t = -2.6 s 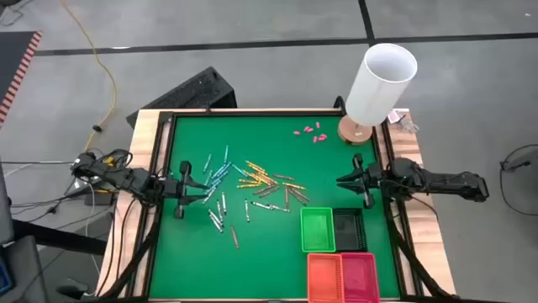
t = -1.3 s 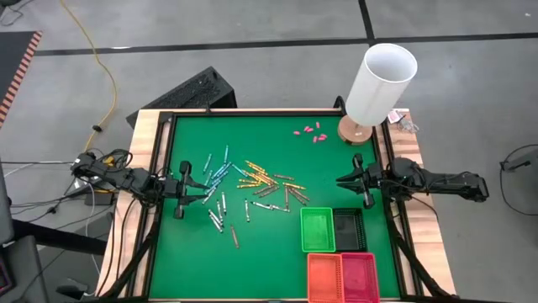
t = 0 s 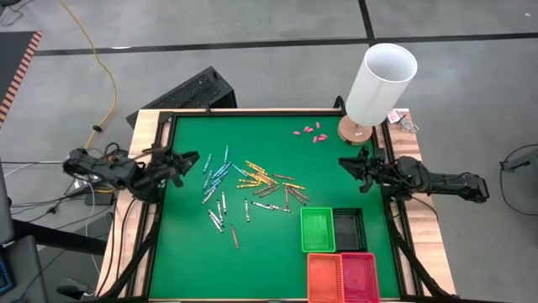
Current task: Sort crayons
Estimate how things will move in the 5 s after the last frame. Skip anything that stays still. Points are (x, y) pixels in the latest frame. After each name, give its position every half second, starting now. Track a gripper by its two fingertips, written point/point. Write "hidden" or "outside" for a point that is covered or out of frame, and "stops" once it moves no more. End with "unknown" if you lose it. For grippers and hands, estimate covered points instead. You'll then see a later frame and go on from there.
robot's left gripper: (198, 151)/(200, 154) (202, 155)/(206, 158) (206, 152)/(210, 154) (206, 158)/(210, 161) (205, 154)/(210, 157) (207, 156)/(212, 159) (208, 153)/(215, 157) (202, 145)/(210, 149) (206, 158)/(213, 163) (206, 164)/(209, 166) (216, 158)/(216, 158)

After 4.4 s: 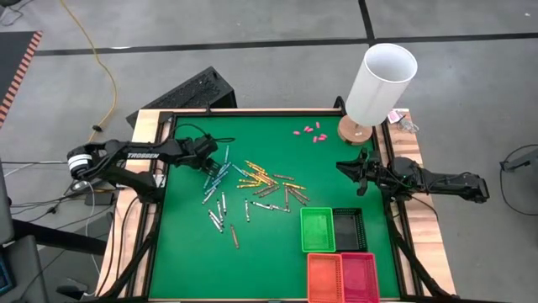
blue crayon: hidden hidden hidden (273, 171) (304, 191) (335, 211) (350, 223) (351, 226) (352, 229) (351, 232) (350, 235)
robot's left gripper: (205, 163)/(210, 166) (210, 162)/(210, 162) (246, 156)/(246, 156) (279, 173)/(279, 173) (317, 201)/(317, 201) (342, 217)/(342, 217) (345, 228)/(345, 228) (353, 222)/(353, 222) (347, 225)/(345, 227) (347, 221)/(343, 228) (293, 187)/(289, 193)

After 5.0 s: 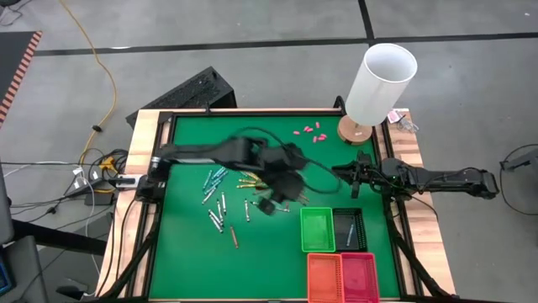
brown crayon: hidden hidden hidden (283, 177) (283, 177) (283, 177) (283, 177) (283, 178) (285, 177) (297, 180) (314, 197)
robot's left gripper: (293, 187)/(289, 193) (257, 158)/(256, 164) (271, 165)/(270, 173) (283, 167)/(281, 178) (284, 168)/(282, 178) (284, 168)/(282, 178) (284, 173)/(282, 182) (281, 178)/(281, 180) (283, 177)/(283, 177) (295, 172)/(295, 172) (314, 200)/(314, 200)

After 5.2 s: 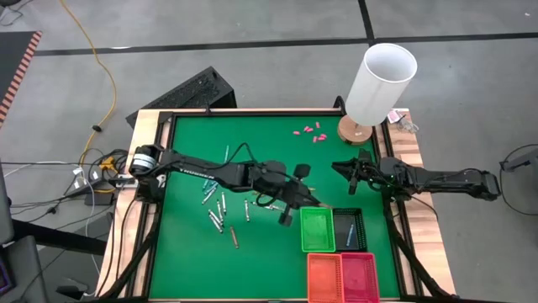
brown crayon: (321, 204) (334, 225) (346, 253) (351, 260) (356, 266) (355, 267) (351, 274) (348, 280) (349, 281) (362, 273) (362, 273)
robot's left gripper: (321, 203)/(321, 203) (335, 227)/(335, 227) (348, 253)/(348, 253) (355, 262)/(355, 262) (353, 269)/(353, 269) (350, 267)/(350, 267) (349, 269)/(349, 269) (348, 277)/(348, 277) (349, 276)/(347, 277) (368, 253)/(367, 256) (317, 212)/(315, 215)

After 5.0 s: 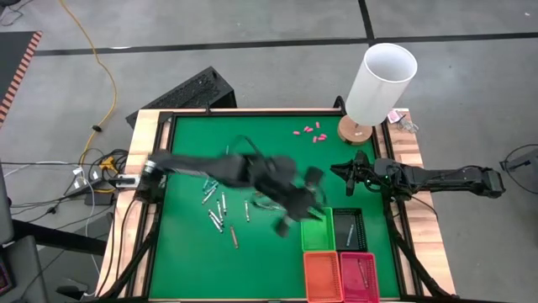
robot's left gripper: (317, 212)/(315, 215) (244, 199)/(244, 199) (227, 194)/(227, 194) (228, 200)/(228, 200) (227, 191)/(227, 191) (233, 221)/(232, 223) (233, 221)/(229, 230) (249, 228)/(244, 237) (237, 232)/(231, 240) stops

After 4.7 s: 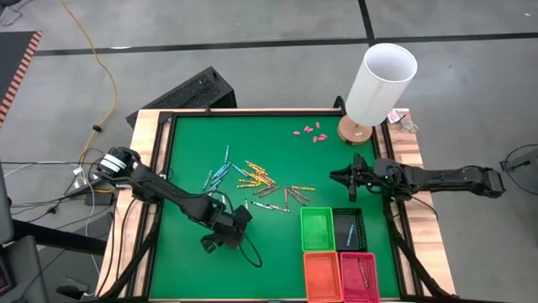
reddish-brown crayon: hidden hidden hidden hidden (351, 247) (360, 262) (361, 271) (360, 269) (357, 271) (350, 277) (348, 279)
robot's left gripper: (240, 234)/(232, 240) (236, 237)/(234, 239) (254, 233)/(254, 233) (306, 224)/(306, 224) (352, 249)/(352, 249) (365, 265)/(365, 265) (360, 270)/(360, 270) (358, 268)/(358, 268) (359, 266)/(357, 271) (361, 250)/(359, 259) (301, 192)/(300, 199)

